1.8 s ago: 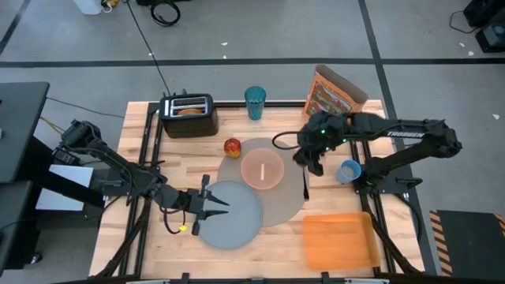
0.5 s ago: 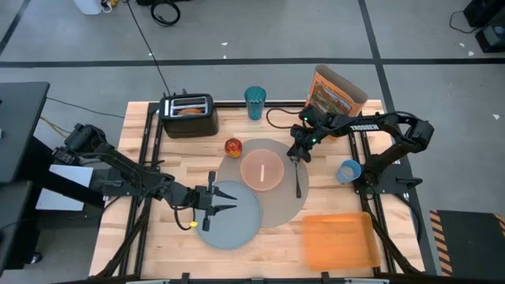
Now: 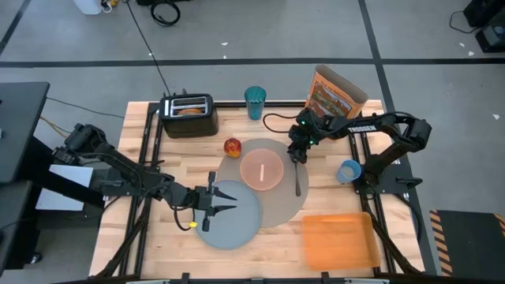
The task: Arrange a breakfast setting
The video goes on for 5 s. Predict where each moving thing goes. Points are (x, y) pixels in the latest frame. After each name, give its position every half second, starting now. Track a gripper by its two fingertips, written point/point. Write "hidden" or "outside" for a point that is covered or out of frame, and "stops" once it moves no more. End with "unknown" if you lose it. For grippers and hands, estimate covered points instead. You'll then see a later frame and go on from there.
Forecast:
small blue cup: (348, 171) (348, 171) (348, 171) (348, 171) (347, 171) (343, 171) (327, 163) (305, 152) hidden (285, 133) (284, 128)
robot's right gripper: (287, 153)/(288, 149) (290, 148)/(291, 144) (314, 165)/(316, 161) (339, 170)/(343, 167) (339, 176)/(344, 173) (339, 176)/(340, 176) (324, 166)/(324, 166) (297, 145)/(297, 144) (288, 146)/(288, 146) (286, 134)/(287, 134) (284, 133)/(284, 132)

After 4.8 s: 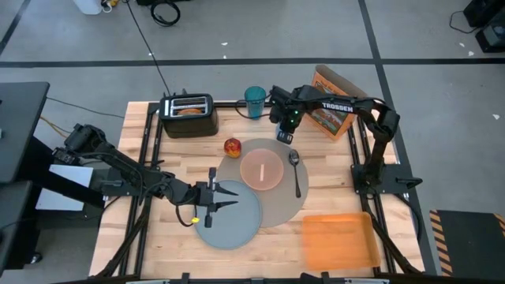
robot's left gripper: (238, 195)/(238, 202) (238, 195)/(238, 202) (238, 195)/(238, 202) (238, 196)/(238, 202) (238, 196)/(238, 202) (238, 196)/(238, 202) (244, 163)/(246, 169) (189, 98)/(196, 106) (186, 103)/(188, 110) stops
robot's right gripper: (283, 133)/(283, 133) (283, 134)/(284, 133) (284, 134)/(284, 133) (282, 135)/(283, 133) (286, 133)/(287, 128) (298, 148)/(299, 143) (308, 191)/(309, 187) (310, 200)/(310, 195) (305, 203)/(306, 198) stops

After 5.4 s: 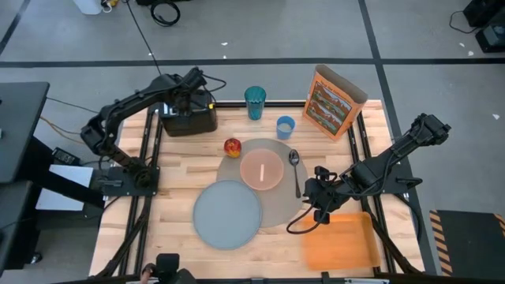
bagel half: hidden (190, 114) (190, 114) (192, 108) (201, 117) (213, 147) (228, 201) (230, 214) stops
robot's left gripper: (187, 104)/(187, 111) (188, 109)/(188, 115) (187, 113)/(187, 114) (187, 106)/(187, 106) (191, 93)/(191, 94) (205, 142)/(205, 143) (226, 199)/(226, 199) (221, 209)/(221, 209) (222, 204)/(223, 209) (224, 196)/(224, 202) (250, 193)/(250, 200)
robot's right gripper: (304, 202)/(304, 197) (304, 202)/(304, 197) (304, 203)/(304, 198) (304, 203)/(304, 198) (303, 200)/(303, 195) (303, 201)/(303, 196) (305, 205)/(305, 200) (299, 206)/(298, 200) (297, 203)/(296, 195) (305, 169)/(306, 162) (322, 109)/(336, 96)

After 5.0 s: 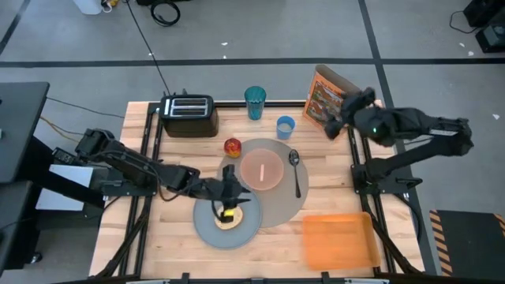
orange granola bag: (334, 102) (334, 102) (334, 102) (331, 103) (327, 105) (326, 106) (323, 106) (326, 102) (328, 113) (314, 137) (299, 151)
robot's left gripper: (250, 193)/(250, 200) (253, 201)/(253, 208) (254, 205)/(254, 212) (254, 211)/(253, 218) (254, 212)/(254, 219) (258, 211)/(258, 218) (260, 208)/(260, 216) (259, 204)/(259, 212) (254, 188)/(254, 196) (249, 153)/(253, 172) (265, 149)/(268, 171)
robot's right gripper: (322, 109)/(336, 96) (341, 105)/(361, 92) (350, 110)/(370, 99) (337, 115)/(353, 106) (330, 119)/(341, 111) (328, 115)/(338, 108) (326, 116)/(332, 112) (331, 109)/(331, 109) (345, 105)/(345, 105) (328, 132)/(328, 132) (308, 146)/(308, 146)

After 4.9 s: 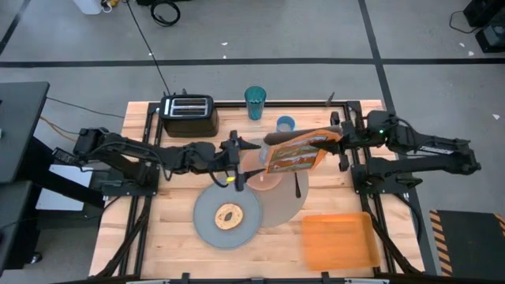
orange granola bag: (301, 150) (290, 155) (288, 153) (268, 144) (254, 137) (259, 139) (264, 140) (265, 135) (265, 129) (272, 130) (278, 129)
robot's left gripper: (262, 148)/(265, 169) (268, 145)/(271, 161) (269, 152)/(269, 152) (247, 146)/(247, 146) (224, 140)/(224, 140) (232, 136)/(232, 137) (230, 143)/(230, 144) (246, 137)/(246, 138) (238, 131)/(238, 131) (241, 131)/(241, 131) (252, 134)/(252, 135)
robot's right gripper: (311, 144)/(311, 144) (303, 150)/(303, 150) (302, 150)/(302, 147) (326, 145)/(323, 127) (303, 162)/(300, 140) (295, 162)/(292, 138) (297, 154)/(296, 129) (301, 154)/(298, 131) (301, 157)/(298, 134) (311, 155)/(308, 134) (317, 151)/(315, 133)

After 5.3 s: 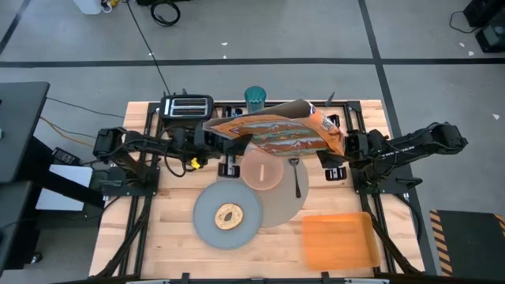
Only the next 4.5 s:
orange granola bag: (280, 129) (285, 127) (295, 137) (306, 148) (303, 151) (294, 152) (286, 153) (280, 155) (276, 157) (278, 150)
robot's left gripper: (254, 133)/(254, 134) (258, 132)/(258, 148) (217, 134)/(221, 147) (220, 153)/(223, 165) (220, 158)/(223, 169) stops
robot's right gripper: (317, 150)/(315, 133) (326, 145)/(324, 130) (330, 150)/(328, 136) (338, 155)/(336, 143) (331, 158)/(330, 146) (321, 159)/(319, 146) (316, 158)/(314, 145) (311, 157)/(310, 144) (305, 155)/(305, 144) (310, 150)/(311, 139)

